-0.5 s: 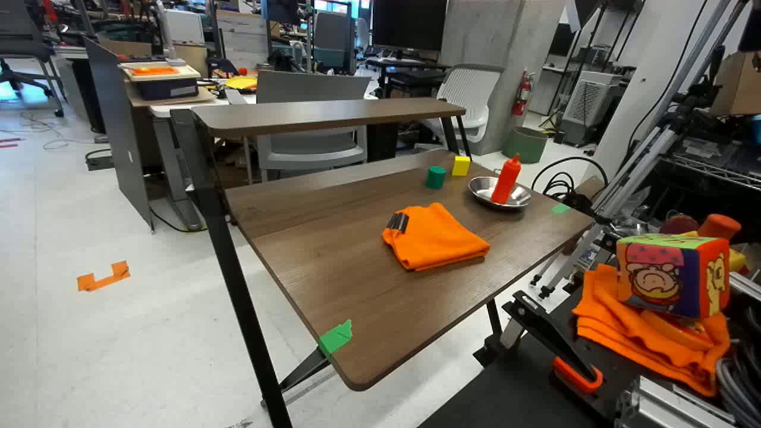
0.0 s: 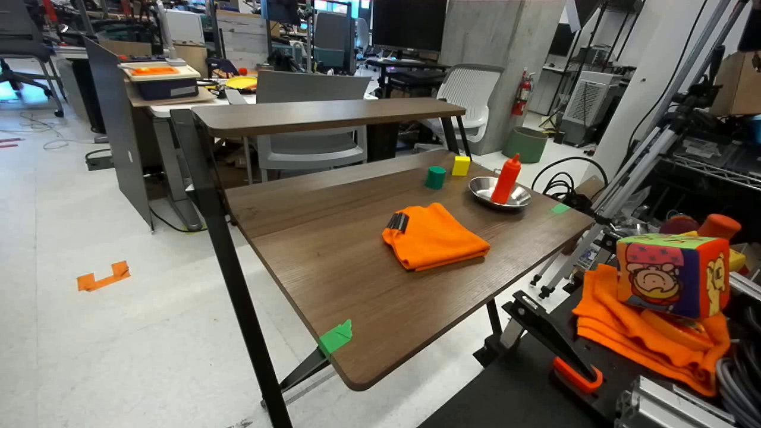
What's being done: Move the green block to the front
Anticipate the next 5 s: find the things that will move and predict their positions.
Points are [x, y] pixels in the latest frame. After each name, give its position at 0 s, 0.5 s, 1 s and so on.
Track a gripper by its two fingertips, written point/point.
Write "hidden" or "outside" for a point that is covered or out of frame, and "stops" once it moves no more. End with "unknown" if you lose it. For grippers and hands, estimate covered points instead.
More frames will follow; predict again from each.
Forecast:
green block: [435, 177] [435, 177] [435, 177] [435, 177] [435, 177] [435, 177] [435, 177] [435, 177] [435, 177] [437, 177] [434, 153]
gripper: outside outside [694, 57]/[643, 40] [595, 46]/[551, 41] [521, 76]/[484, 76] [465, 108]/[432, 112] [459, 127]/[429, 137] [459, 150]/[432, 162] [458, 168]/[432, 181] [450, 177]/[432, 187] [446, 168]/[435, 175]

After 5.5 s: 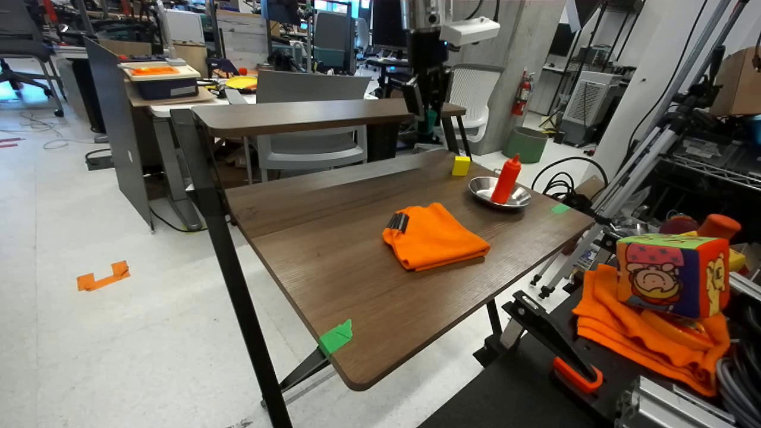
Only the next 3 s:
green block: [428, 120] [460, 123] [511, 164] [555, 198] [571, 209] [567, 218] [565, 219]
gripper: [436, 125]/[425, 131] [467, 126]/[458, 132] [518, 168]/[511, 175] [570, 207]/[562, 215] [584, 212]/[571, 220] [577, 221]/[563, 228] [590, 211]/[567, 225]

